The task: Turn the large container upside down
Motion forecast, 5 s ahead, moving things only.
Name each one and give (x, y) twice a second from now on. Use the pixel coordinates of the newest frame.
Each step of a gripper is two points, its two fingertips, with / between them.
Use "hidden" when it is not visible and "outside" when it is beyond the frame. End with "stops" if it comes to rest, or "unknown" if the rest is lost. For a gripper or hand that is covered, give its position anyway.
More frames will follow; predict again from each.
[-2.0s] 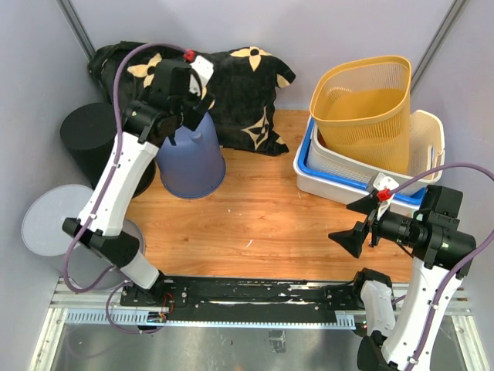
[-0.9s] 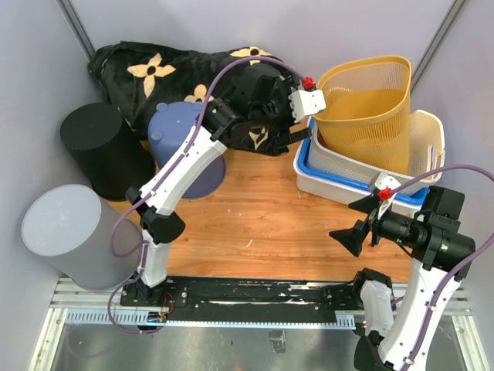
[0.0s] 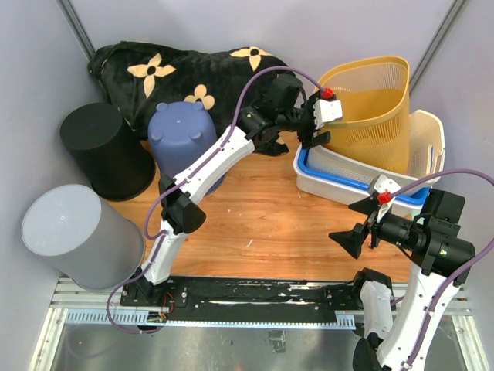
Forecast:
large yellow mesh basket: (364, 117) (366, 110) (331, 49) (294, 92) (277, 157) (261, 220) (261, 202) (260, 193) (256, 202) (255, 226) (252, 216)
robot's left gripper: (327, 117)/(330, 142) (335, 143)/(335, 144) (314, 85)/(315, 87) (180, 36)/(179, 37) (208, 155)/(208, 156) (227, 185)/(227, 184) (226, 152)/(225, 152) (226, 160)/(226, 160) (224, 170)/(224, 169) (224, 197)/(224, 196) (219, 187)/(219, 187)
robot's right gripper: (330, 232)/(348, 206) (330, 232)/(348, 206) (330, 234)/(348, 207) (337, 226)/(357, 199) (344, 210)/(370, 186) (335, 226)/(355, 197) (337, 249)/(351, 220) (322, 238)/(325, 212) (319, 237)/(319, 213) (316, 232)/(312, 203) (330, 278)/(323, 247)

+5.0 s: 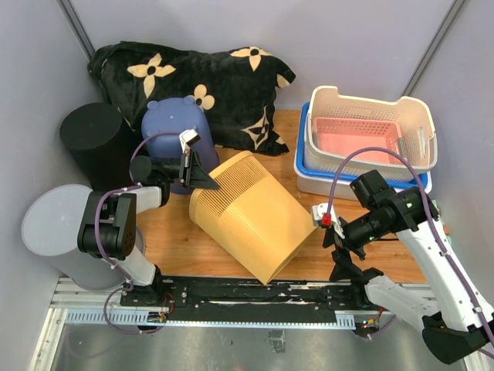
large yellow mesh basket: (252, 216) (248, 212) (244, 208) (241, 204) (240, 201) (239, 199) (238, 199) (238, 199) (237, 199) (220, 198) (211, 210)
blue footed bucket: (181, 145) (181, 142) (180, 139) (179, 135) (179, 135) (179, 135) (178, 134) (179, 130) (181, 138) stops
robot's left gripper: (219, 187)/(219, 187) (217, 189)/(217, 188) (212, 189)/(212, 189) (212, 195)/(212, 192) (213, 203)/(210, 193) (210, 197)/(207, 190) (210, 199)/(206, 186) (205, 182)/(201, 169) (203, 182)/(198, 168) (186, 145)/(181, 140) (176, 148)/(172, 141)
robot's right gripper: (330, 279)/(323, 247) (315, 272)/(306, 244) (302, 261)/(301, 235) (292, 240)/(298, 213) (264, 200)/(266, 167) (308, 239)/(310, 207) (301, 238)/(303, 208) (299, 237)/(301, 207) (298, 238)/(299, 207) stops

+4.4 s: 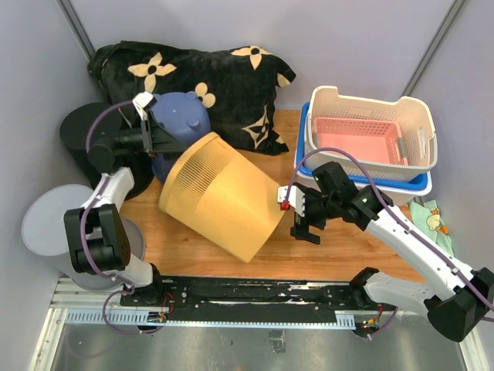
large yellow mesh basket: (222, 196) (212, 209) (204, 219) (203, 220) (201, 221) (194, 224) (188, 227) (189, 227) (200, 222) stops
robot's left gripper: (192, 153)/(187, 146) (176, 148)/(172, 141) (169, 146)/(165, 138) (150, 111)/(149, 110) (135, 76)/(139, 87) (126, 57)/(136, 83) (116, 69)/(144, 121) (53, 21)/(116, 65) (31, 59)/(84, 69) (98, 104)/(136, 110) (138, 106)/(170, 122)
robot's right gripper: (296, 237)/(297, 207) (296, 238)/(297, 209) (296, 238)/(298, 209) (296, 231)/(298, 202) (298, 232)/(300, 203) (299, 232)/(301, 204) (299, 233)/(301, 205) (301, 235)/(302, 207) (300, 235)/(301, 208) (301, 235)/(303, 208) (305, 234)/(307, 206)

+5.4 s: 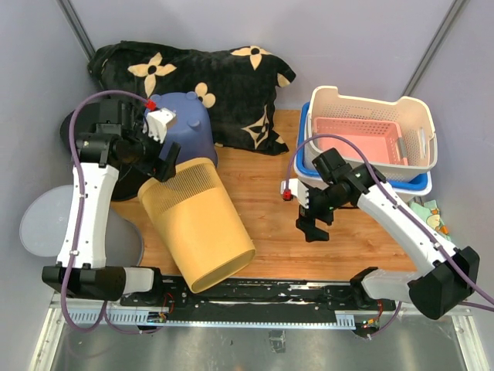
large yellow mesh basket: (196, 223) (195, 223) (192, 220) (189, 212) (187, 203) (187, 192) (190, 183) (193, 176) (196, 169) (201, 162) (207, 154)
blue footed bucket: (181, 138) (181, 138) (180, 138) (179, 134) (177, 128) (171, 120) (166, 115) (161, 112) (158, 110) (155, 108) (152, 105)
robot's left gripper: (152, 158)/(175, 173) (155, 172)/(176, 183) (143, 172)/(166, 181) (143, 168)/(166, 177) (146, 162)/(168, 171) (147, 157)/(170, 165) (153, 167)/(176, 181) (138, 171)/(165, 185) (123, 139)/(153, 151) (120, 139)/(148, 149) (126, 151)/(153, 161)
robot's right gripper: (307, 240)/(308, 213) (296, 258)/(279, 226) (289, 315)/(261, 291) (240, 290)/(224, 261) (216, 264)/(208, 233) (208, 253)/(201, 224) (208, 244)/(201, 213) (214, 231)/(211, 201) (216, 217)/(217, 187) (222, 207)/(225, 177) (209, 189)/(213, 158)

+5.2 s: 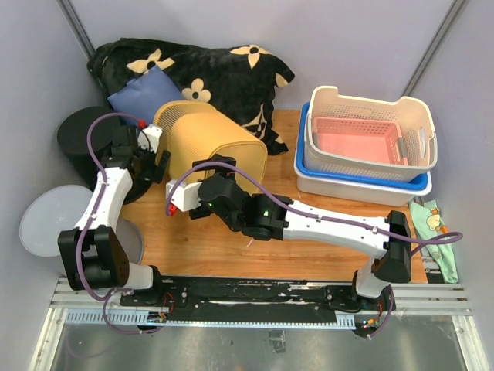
large yellow mesh basket: (210, 150) (224, 162) (233, 175) (232, 179) (234, 182) (249, 204) (254, 229) (254, 243) (262, 239) stops
blue footed bucket: (151, 104) (155, 116) (161, 132) (166, 140) (170, 141) stops
black round bin: (105, 155) (104, 162) (103, 168) stops
robot's left gripper: (137, 166)/(162, 175) (163, 193)/(185, 203) (172, 182)/(190, 199) (165, 153)/(187, 170) (186, 142)/(200, 152) (197, 158)/(198, 159) (205, 206)/(205, 206) (200, 198)/(207, 208) (197, 198)/(207, 210) (197, 178)/(210, 189) (183, 158)/(199, 175)
robot's right gripper: (210, 185)/(214, 154) (220, 181)/(217, 151) (240, 208)/(236, 171) (283, 219)/(278, 183) (269, 175)/(278, 142) (277, 185)/(284, 152) (313, 232)/(307, 198) (328, 246)/(322, 210) (319, 266)/(305, 226) (316, 285)/(301, 250) (312, 264)/(309, 229)

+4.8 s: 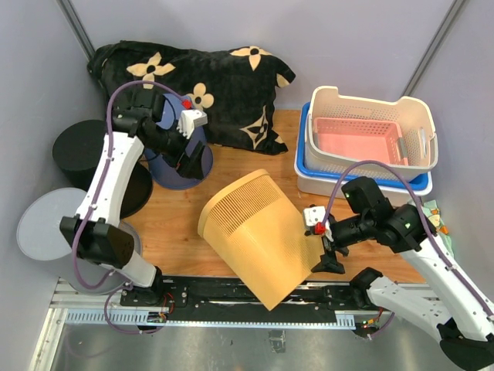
large yellow mesh basket: (262, 238) (262, 231) (256, 236) (250, 233) (249, 232) (244, 226) (235, 219) (236, 212) (275, 227) (288, 241) (276, 243)
robot's left gripper: (188, 161)/(203, 176) (182, 161)/(198, 178) (196, 152)/(208, 170) (205, 180)/(205, 180) (213, 172)/(213, 172) (210, 185)/(210, 185) (205, 177)/(205, 177) (198, 172)/(198, 172) (201, 225)/(201, 225) (193, 192)/(208, 210) (159, 114)/(188, 135)
robot's right gripper: (311, 269)/(305, 235) (320, 261)/(317, 227) (315, 260)/(313, 227) (311, 256)/(309, 225) (311, 256)/(309, 225) (304, 238)/(304, 207) (279, 230)/(275, 198) (254, 198)/(251, 163) (226, 170)/(228, 137) (255, 119)/(269, 80) (346, 237)/(351, 200)

